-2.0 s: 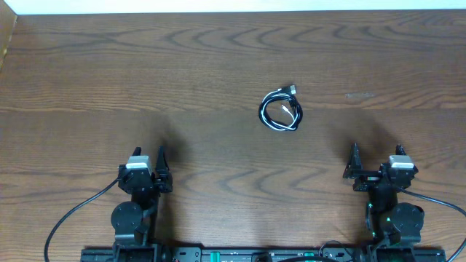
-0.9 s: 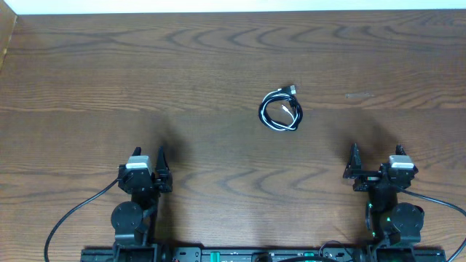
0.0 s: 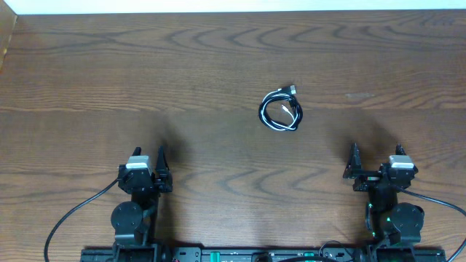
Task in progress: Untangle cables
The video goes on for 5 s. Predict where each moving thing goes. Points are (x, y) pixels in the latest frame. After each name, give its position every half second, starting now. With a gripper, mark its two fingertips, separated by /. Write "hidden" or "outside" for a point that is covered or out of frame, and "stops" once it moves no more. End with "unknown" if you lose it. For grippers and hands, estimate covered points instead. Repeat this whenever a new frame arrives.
robot's left gripper: (140, 148)/(161, 147) (140, 148)/(161, 147) (140, 148)/(161, 147) (140, 148)/(161, 147) (140, 148)/(161, 147) (140, 148)/(161, 147) (142, 148)/(163, 148) (142, 151)/(164, 153) (134, 156)/(158, 159) (126, 138)/(152, 141) (148, 127)/(172, 134)
robot's right gripper: (353, 145)/(394, 146) (353, 145)/(394, 146) (353, 145)/(394, 146) (353, 145)/(394, 146) (353, 145)/(394, 146) (352, 145)/(394, 145) (345, 147)/(386, 143) (357, 158)/(404, 152) (359, 163)/(407, 153) (360, 145)/(411, 131) (345, 97)/(388, 86)

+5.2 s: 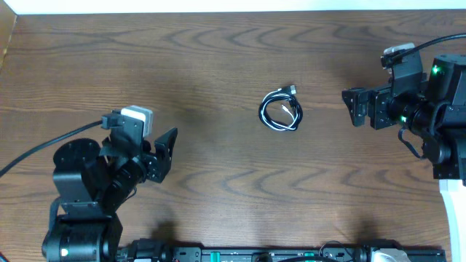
robot's left gripper: (153, 121)/(176, 129) (144, 113)/(186, 128) (156, 101)/(187, 111) (166, 102)/(195, 107) (209, 104)/(233, 122) (246, 109)/(266, 135) (264, 98)/(289, 124) (258, 96)/(287, 114) (253, 100)/(281, 115) (253, 101)/(281, 119) (253, 102)/(280, 119)
robot's right gripper: (343, 94)/(386, 82) (350, 102)/(394, 92) (350, 96)/(390, 87) (344, 93)/(384, 86) (346, 102)/(387, 97) (356, 103)/(399, 108) (360, 105)/(403, 111) (359, 111)/(401, 119) (354, 120)/(394, 127) stops

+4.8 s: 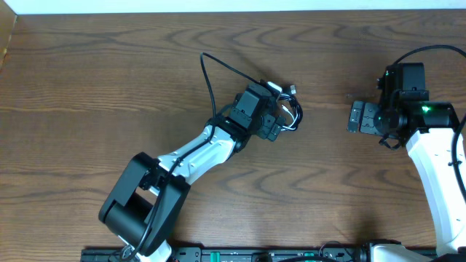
black cable: (281, 108) (281, 108) (281, 108) (282, 108) (285, 110) (285, 111) (285, 111) (285, 111) (285, 111) (294, 126) hidden
white cable: (280, 111) (280, 111) (280, 111) (281, 111) (283, 113) (284, 114) (284, 114) (284, 114) (284, 114) (292, 127) hidden
robot's left gripper: (253, 101)/(280, 119) (254, 100)/(281, 116) (253, 102)/(280, 118) (255, 103)/(281, 116) (266, 108)/(269, 109) (270, 94)/(271, 94) (254, 90)/(274, 97) (252, 102)/(273, 110) (259, 109)/(278, 117) (273, 116)/(274, 116) (275, 84)/(276, 84)
robot's right gripper: (353, 118)/(394, 125) (353, 118)/(393, 125) (347, 122)/(385, 129) (346, 122)/(384, 129) (346, 122)/(384, 129) (345, 124)/(383, 131) (337, 130)/(373, 137) (337, 122)/(372, 129) (336, 124)/(371, 130) (336, 128)/(371, 133) (327, 126)/(360, 131)

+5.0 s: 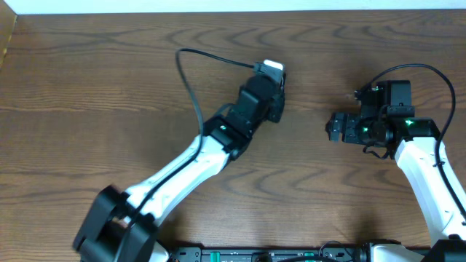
black cable: hidden (282, 105) (295, 108) (299, 108) (307, 113) (323, 121) (325, 119) (315, 115) (307, 114) (303, 115) (295, 112)
white cable: hidden (282, 104) (294, 107) (298, 108) (304, 113) (316, 121) (320, 119) (310, 116) (302, 115) (298, 116) (291, 114)
robot's left gripper: (275, 84)/(276, 84) (277, 90)/(278, 90) (290, 88)/(291, 89) (294, 92)/(296, 92) (298, 93)/(299, 94) (265, 82)/(266, 82) (252, 87)/(266, 89) (272, 103)/(287, 107) (288, 107)/(303, 114) (290, 108)/(291, 109) (289, 104)/(291, 105)
robot's right gripper: (327, 126)/(360, 131) (316, 118)/(335, 120) (317, 112)/(332, 112) (295, 111)/(309, 108) (300, 111)/(300, 110) (332, 125)/(333, 125) (336, 122)/(336, 122) (315, 116)/(315, 116) (307, 117)/(308, 117) (306, 117)/(307, 117) (293, 118)/(323, 123)

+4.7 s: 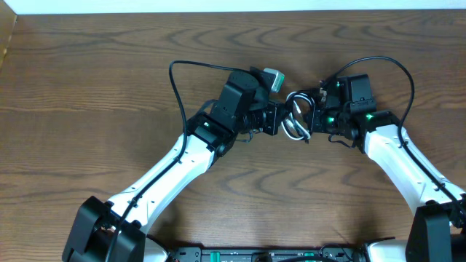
black cable: (302, 115) (291, 111) (280, 106) (280, 102) (281, 98) (281, 96) (284, 96) (285, 98) (268, 100) (208, 102) (248, 95)
white cable: (297, 116) (287, 113) (277, 109) (277, 104) (278, 100) (278, 98) (281, 99) (282, 101) (265, 103) (208, 106) (245, 98)
robot's left gripper: (289, 107)/(290, 108) (289, 105)/(290, 106) (280, 98)/(281, 99) (278, 88)/(279, 88) (282, 87)/(283, 88) (285, 86)/(286, 87) (284, 86)/(285, 87) (258, 86)/(259, 86) (222, 87)/(224, 87) (216, 87)/(217, 87) (249, 75)/(250, 75)
robot's right gripper: (306, 117)/(307, 117) (287, 116)/(315, 118) (285, 118)/(299, 118) (277, 119)/(288, 115) (275, 116)/(282, 112) (275, 113)/(281, 109) (278, 110)/(278, 110) (302, 108)/(302, 108) (343, 99)/(343, 99) (353, 102)/(359, 103) (328, 104)/(336, 102)

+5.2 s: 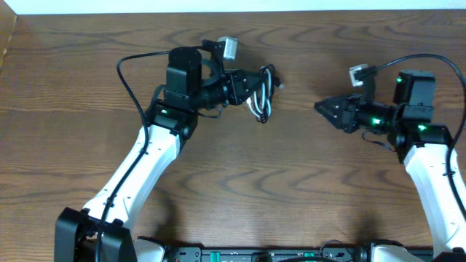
black cable: (264, 92) (282, 98) (288, 101) (294, 101) (298, 101) (304, 104) (263, 119) (256, 117) (254, 113) (263, 107) (263, 110)
white cable: (261, 95) (279, 100) (285, 103) (291, 104) (300, 106) (310, 105) (262, 123) (254, 120) (252, 113) (260, 107) (261, 111)
robot's left gripper: (263, 76)/(264, 76) (284, 82)/(285, 82) (294, 87)/(295, 87) (288, 87)/(289, 87) (263, 91)/(264, 92) (257, 107)/(258, 107) (233, 114)/(235, 114) (235, 108)/(236, 108) (253, 98)/(254, 98) (259, 91)/(260, 92) (264, 95)/(265, 96)
robot's right gripper: (316, 105)/(322, 103) (294, 103)/(299, 100) (282, 105)/(289, 102) (287, 104)/(287, 104) (310, 95)/(310, 95) (331, 81)/(331, 81) (357, 75)/(357, 75) (354, 86)/(367, 87) (314, 104)/(327, 103) (286, 109)/(300, 108) (265, 110)/(279, 108)

